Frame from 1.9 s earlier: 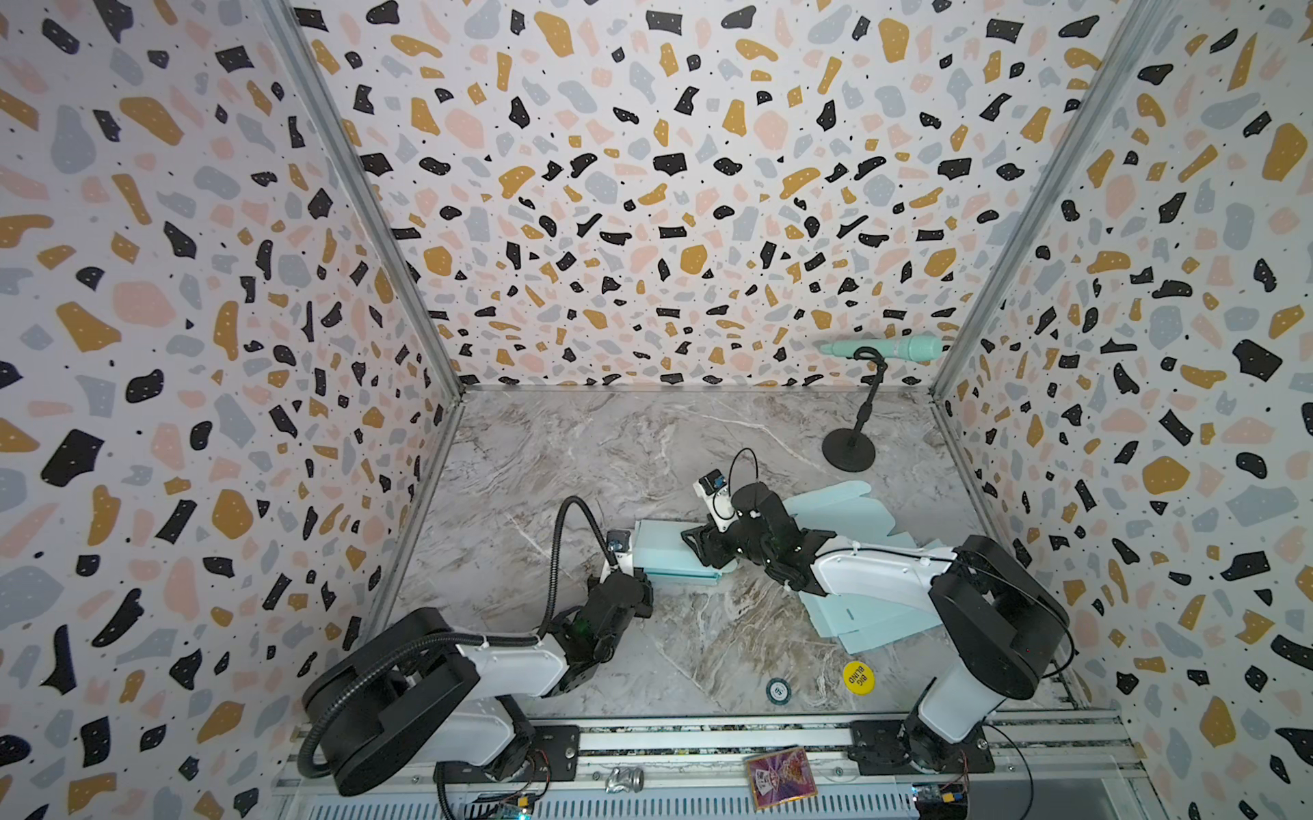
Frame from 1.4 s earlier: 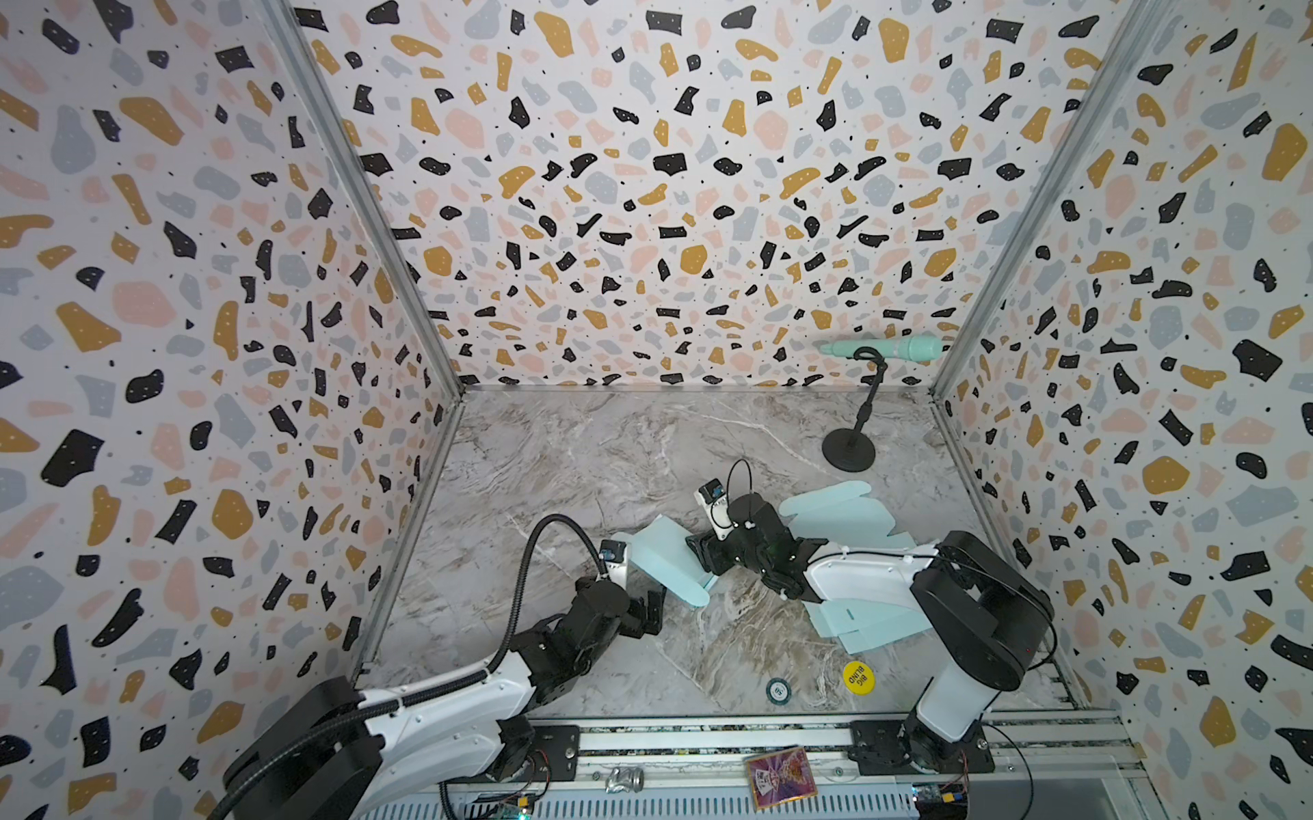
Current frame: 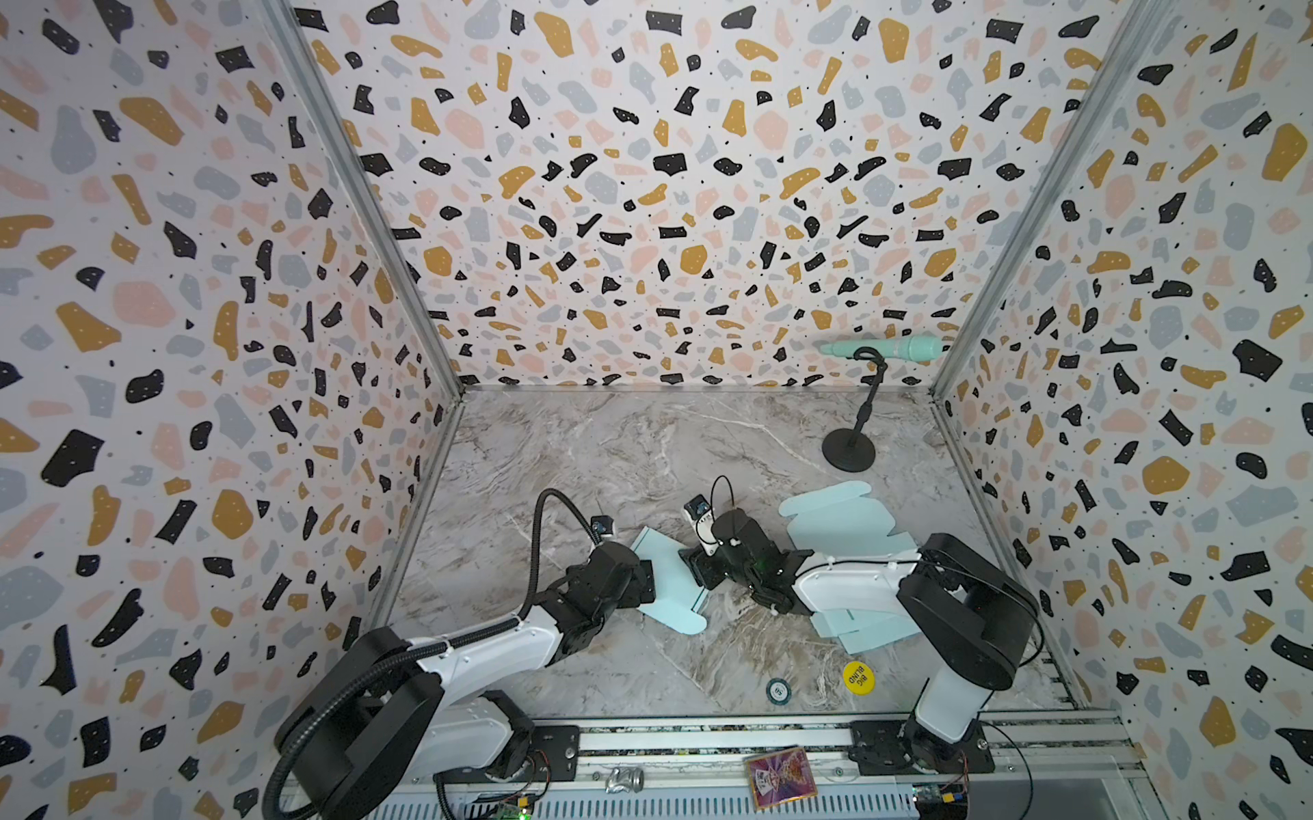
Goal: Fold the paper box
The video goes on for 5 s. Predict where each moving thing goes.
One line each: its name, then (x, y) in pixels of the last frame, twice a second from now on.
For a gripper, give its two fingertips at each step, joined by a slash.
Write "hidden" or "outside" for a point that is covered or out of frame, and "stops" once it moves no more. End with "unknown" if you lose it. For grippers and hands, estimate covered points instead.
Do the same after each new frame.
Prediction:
mint folded paper box: (671, 580) (681, 581) (689, 578) (686, 565) (686, 556) (688, 552) stops
robot's left gripper: (598, 570)/(648, 567) (610, 574)/(654, 571) (635, 580)/(671, 580) (643, 565)/(673, 565) (641, 544)/(673, 544) (620, 555)/(662, 555) (631, 578)/(667, 577) (634, 580)/(670, 579) (631, 577)/(669, 576) (633, 578)/(670, 579) (644, 579)/(676, 580)
robot's right gripper: (679, 550)/(703, 533) (726, 563)/(754, 552) (718, 574)/(740, 567) (710, 569)/(728, 561) (706, 558)/(730, 548) (712, 561)/(743, 548) (713, 579)/(744, 566) (716, 584)/(748, 571) (715, 584)/(747, 571) (712, 585)/(743, 573) (701, 589)/(730, 575)

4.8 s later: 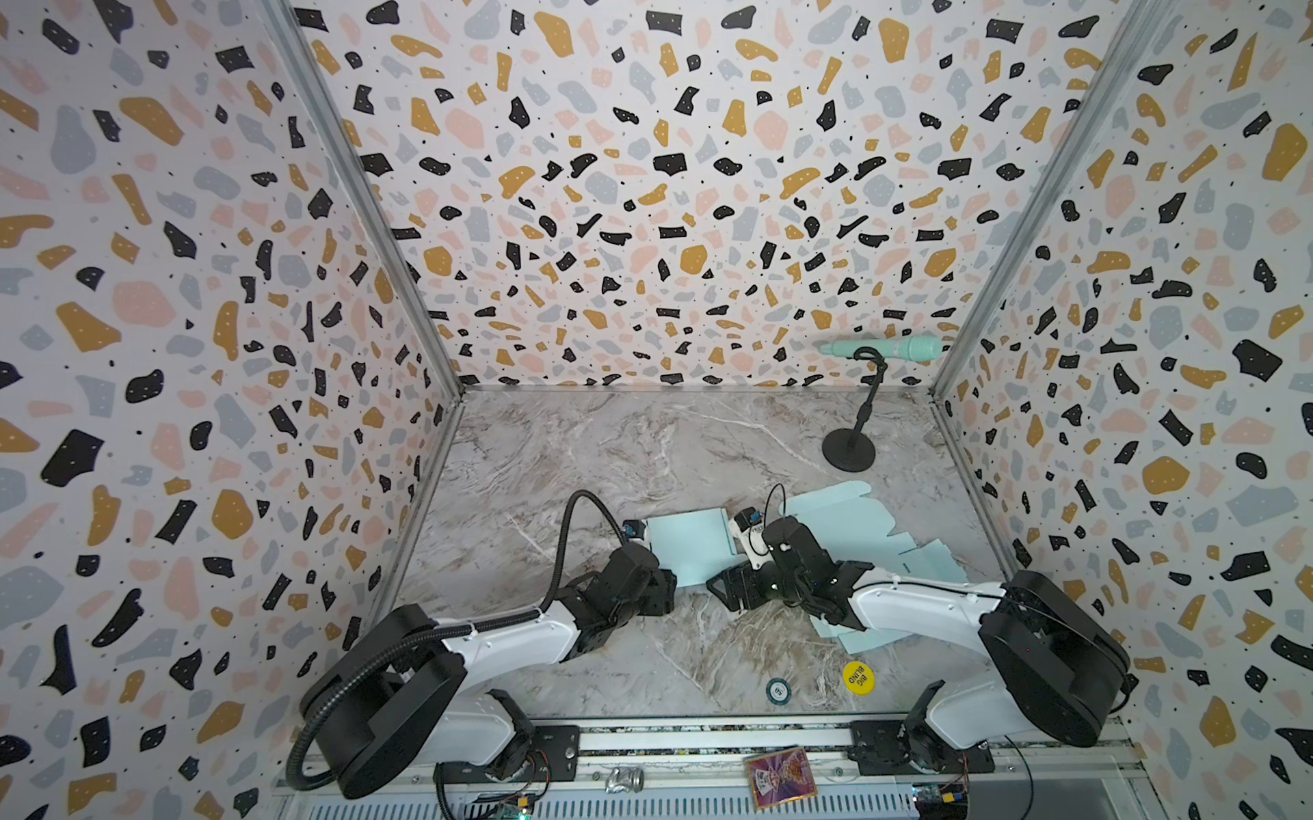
mint folded paper box: (689, 547) (689, 537) (689, 536) (690, 535) (692, 535) (695, 537) (697, 539) (697, 552) (691, 582) (692, 593) (695, 599)
robot's left gripper: (642, 579)/(674, 580) (646, 578)/(677, 579) (643, 559)/(675, 559) (657, 566)/(685, 562) (658, 572)/(686, 567) (659, 571)/(689, 567) (659, 502)/(691, 502) (670, 500)/(703, 506) (656, 530)/(688, 534) (637, 552)/(669, 555) (644, 562)/(672, 566)
robot's right gripper: (706, 583)/(736, 571) (696, 590)/(724, 576) (726, 545)/(757, 535) (711, 542)/(743, 526) (712, 556)/(743, 540) (715, 563)/(747, 549) (736, 558)/(768, 547) (724, 598)/(749, 595) (716, 588)/(738, 588) (720, 570)/(745, 567) (725, 622)/(749, 618)

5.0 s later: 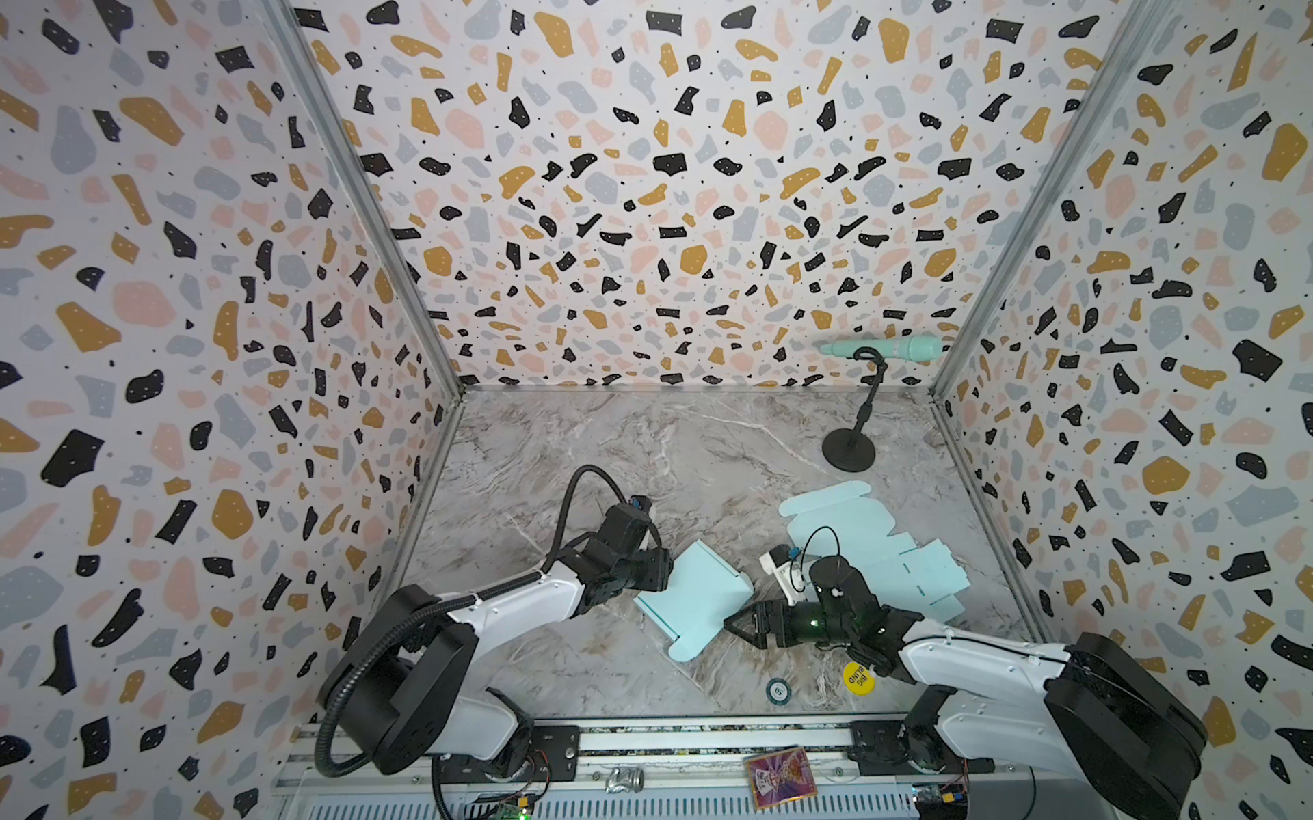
mint folded paper box: (695, 599) (691, 585) (687, 571) (683, 558) (674, 535) (664, 515) (661, 506) stops
robot's left gripper: (644, 562)/(672, 566) (655, 564)/(677, 567) (655, 552)/(676, 554) (646, 536)/(666, 537) (645, 518)/(664, 518) (639, 500)/(656, 499) stops
robot's right gripper: (725, 622)/(749, 618) (707, 624)/(729, 622) (690, 602)/(712, 598) (666, 578)/(689, 571) (649, 562)/(673, 553) (638, 538)/(661, 529) (637, 528)/(661, 518) (639, 521)/(664, 509) (635, 518)/(662, 504) (630, 510)/(658, 493) (623, 499)/(651, 481)

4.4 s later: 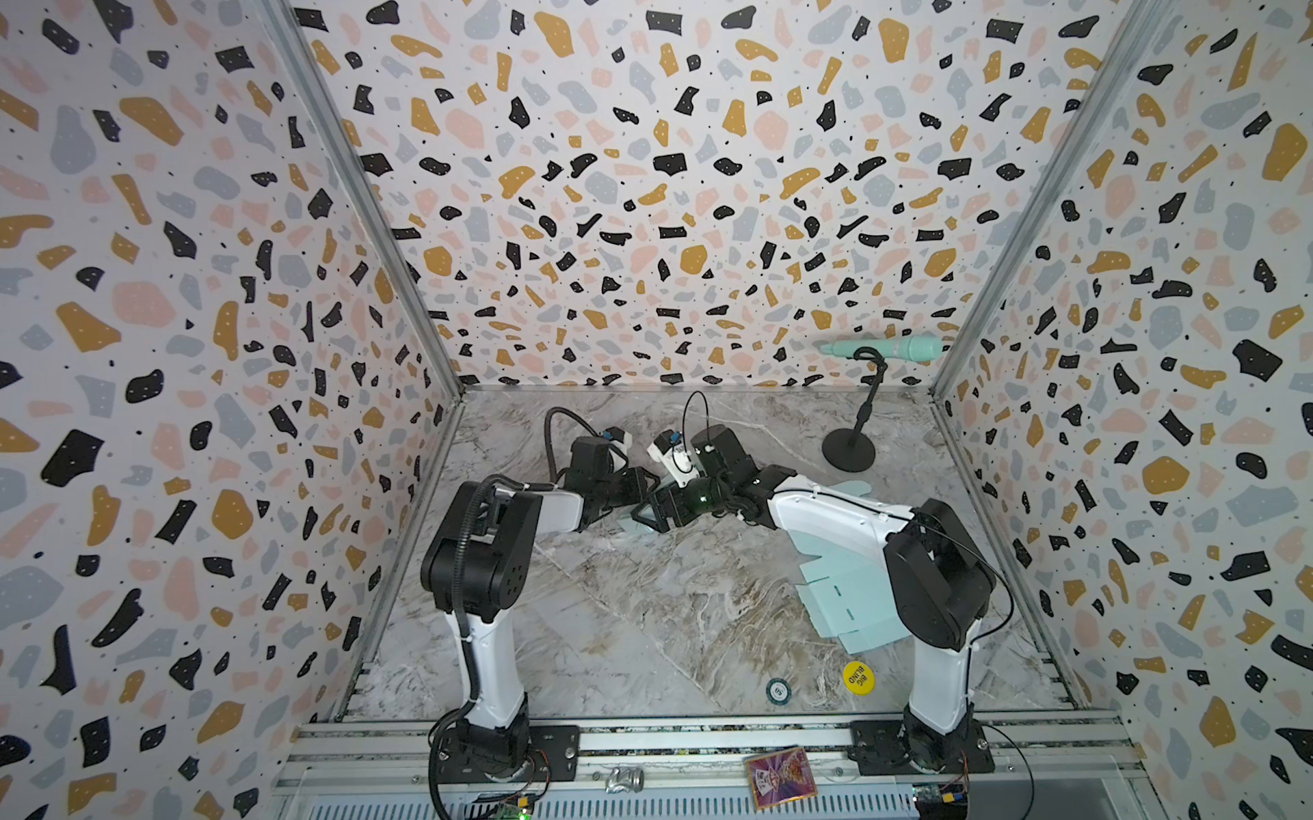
robot's left gripper: (650, 486)/(662, 483) (645, 496)/(656, 494) (637, 498)/(645, 496) (635, 494)/(643, 492) (658, 487)/(666, 486) (666, 492)/(672, 491) (665, 484)/(672, 483) (650, 469)/(659, 467) (591, 441)/(609, 438) (582, 495)/(610, 492) (602, 510)/(620, 509)
robot's right gripper: (632, 513)/(660, 497) (623, 500)/(651, 481) (653, 501)/(681, 486) (695, 513)/(712, 508) (666, 525)/(682, 519) (651, 540)/(666, 531) (642, 544)/(659, 533) (643, 540)/(662, 528) (698, 477)/(726, 457) (696, 467)/(717, 446) (685, 467)/(700, 448)

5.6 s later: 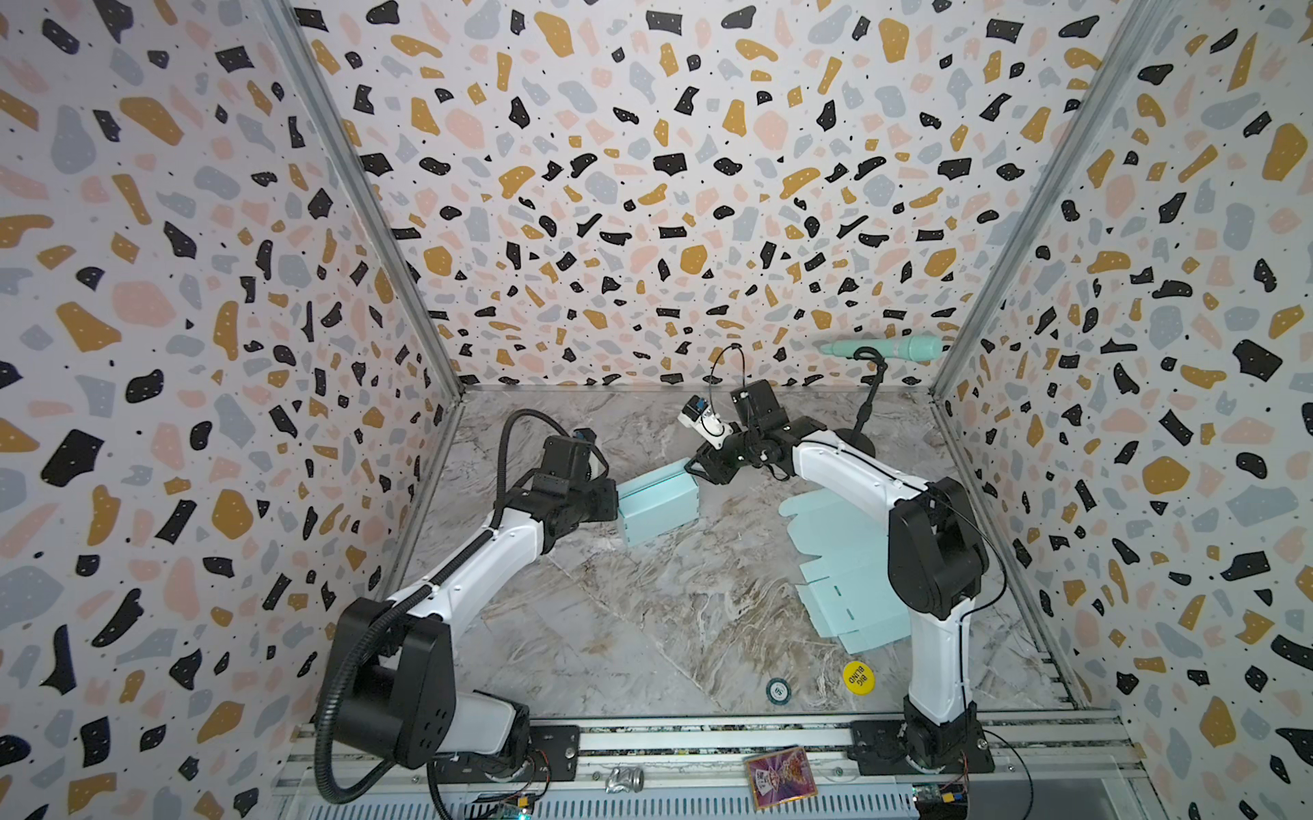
robot's right gripper: (685, 467)/(697, 454) (687, 467)/(696, 456) (688, 465)/(698, 453) (684, 456)/(692, 446) (682, 459)/(685, 454) (677, 462)/(679, 460) (682, 483)/(686, 479) (678, 490)/(684, 484) stops

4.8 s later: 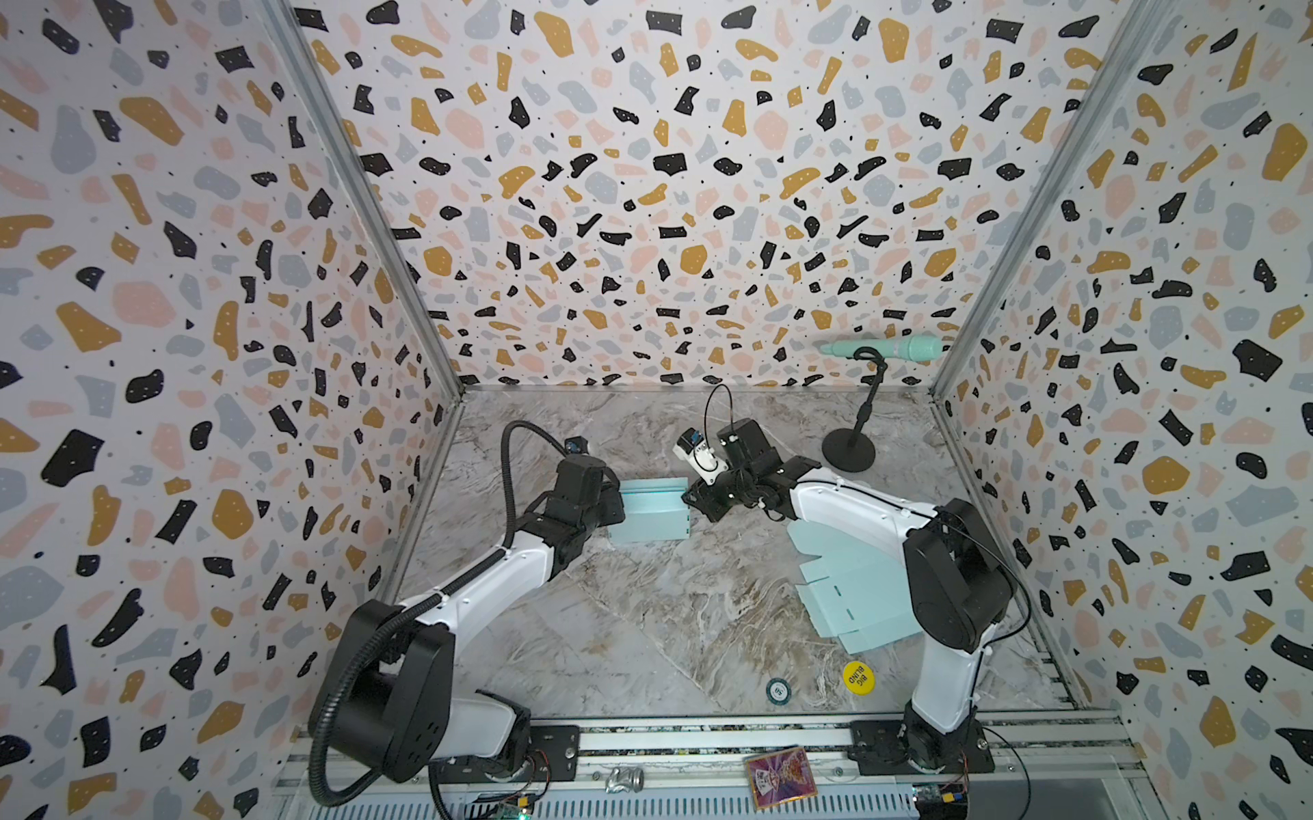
mint folded paper box: (648, 510) (648, 512) (648, 514) (648, 515) (649, 519) (653, 523) (654, 523) (655, 524) (657, 528) stops
robot's left gripper: (608, 494)/(609, 494) (608, 496)/(608, 496) (608, 499)/(608, 499) (607, 500)/(608, 500) (605, 507)/(606, 507) (608, 511)/(609, 511) (609, 511)/(610, 511) (612, 512)/(612, 512) (614, 512)/(614, 512) (616, 516)/(617, 516) (606, 536)/(645, 534)
robot's right gripper: (681, 499)/(687, 493) (681, 500)/(687, 495) (681, 501)/(687, 496) (681, 503)/(687, 498) (680, 507)/(686, 501) (679, 519)/(694, 505) (695, 479)/(714, 465) (665, 484)/(687, 469) (668, 490)/(686, 479) (670, 507)/(686, 495) (670, 517)/(686, 505)

